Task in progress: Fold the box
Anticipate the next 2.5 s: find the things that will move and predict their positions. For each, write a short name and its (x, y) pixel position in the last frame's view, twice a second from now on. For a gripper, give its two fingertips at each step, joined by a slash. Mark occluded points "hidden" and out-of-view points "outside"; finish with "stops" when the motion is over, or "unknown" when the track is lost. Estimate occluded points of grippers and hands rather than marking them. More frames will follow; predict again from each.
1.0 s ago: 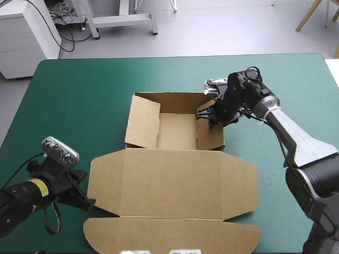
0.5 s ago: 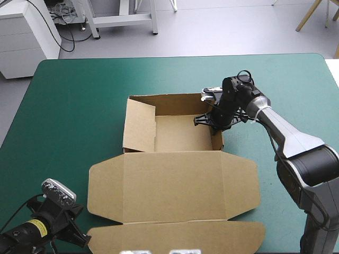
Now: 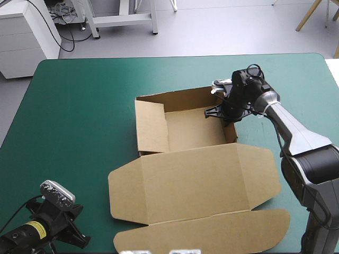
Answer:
brown cardboard box: (193, 176) (255, 154) (275, 157) (293, 161) (298, 162) (298, 162)
right gripper: (225, 126)/(233, 123) (298, 116)/(307, 115) outside outside outside (293, 186)/(296, 183)

